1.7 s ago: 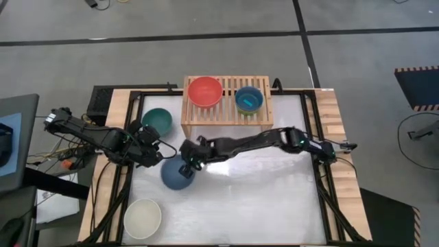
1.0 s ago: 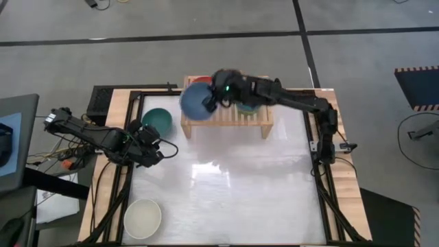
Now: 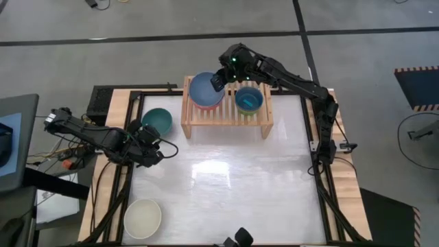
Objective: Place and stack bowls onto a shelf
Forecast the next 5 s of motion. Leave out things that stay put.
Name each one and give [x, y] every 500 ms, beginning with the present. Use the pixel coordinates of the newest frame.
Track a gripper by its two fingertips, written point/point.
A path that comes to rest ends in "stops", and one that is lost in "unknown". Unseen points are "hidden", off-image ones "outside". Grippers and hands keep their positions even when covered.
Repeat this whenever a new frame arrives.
robot's right gripper: [213, 75]/[218, 72] [219, 76]/[225, 72] [218, 76]/[223, 71] [219, 102]/[224, 96] [232, 141]/[237, 133] [245, 158]/[250, 152] [244, 161]/[249, 156] stops

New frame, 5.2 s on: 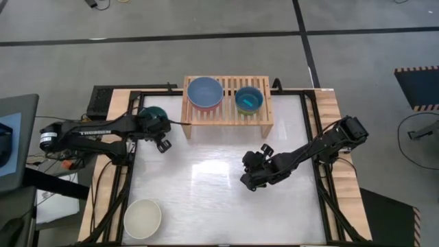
dark green bowl: [153, 121] [167, 97] [197, 74] [204, 83] [202, 80] [203, 86] stops
robot's left gripper: [164, 134]/[164, 134] [172, 117]/[172, 117] [196, 96]/[196, 96] [198, 100]/[198, 100] [199, 99]/[199, 99] [200, 94]/[200, 98] [203, 97]/[202, 103] [206, 87]/[206, 91] [203, 99]/[203, 100] [204, 88]/[204, 89] [199, 94]/[199, 95]

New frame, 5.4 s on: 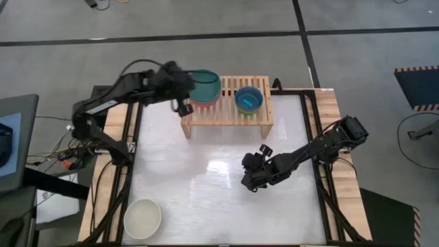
white bowl: [143, 219] [143, 219] [143, 219] [143, 219] [142, 222] [142, 224] [142, 225] [146, 219] [170, 188] [194, 115] [199, 95]
robot's left gripper: [193, 86]/[193, 88] [166, 147]/[166, 147] [159, 171]/[160, 175] [151, 181]/[151, 189] [147, 190]/[147, 198] [142, 192]/[142, 200] [147, 197]/[145, 206] [146, 201]/[146, 203] [170, 183]/[170, 183] [186, 109]/[186, 109] [189, 64]/[189, 64]

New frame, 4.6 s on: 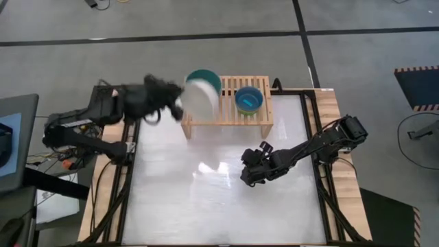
white bowl: [199, 100] [199, 93] [200, 86] [200, 79] [201, 81] stops
robot's left gripper: [185, 92]/[185, 92] [191, 62]/[191, 62] [194, 64]/[194, 64] [188, 67]/[188, 67] [185, 59]/[191, 64] [191, 53]/[198, 58] [191, 56]/[197, 61] [191, 72]/[195, 77] [192, 133]/[193, 134] [181, 143]/[181, 143] [178, 145]/[178, 145]
robot's right gripper: [245, 162]/[248, 157] [244, 159]/[247, 154] [244, 159]/[248, 154] [244, 159]/[248, 154] [244, 159]/[248, 154] [244, 160]/[248, 154] [244, 160]/[248, 154] [244, 157]/[248, 151] [251, 149]/[252, 147] [270, 133]/[270, 133] [270, 131]/[270, 131]

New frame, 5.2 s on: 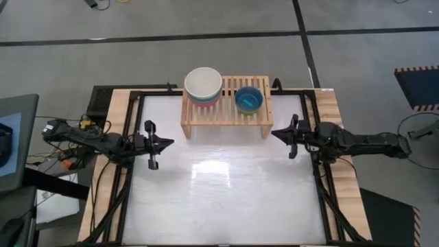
robot's right gripper: [271, 131]/[271, 131] [278, 134]/[278, 134] [275, 140]/[275, 140] stops

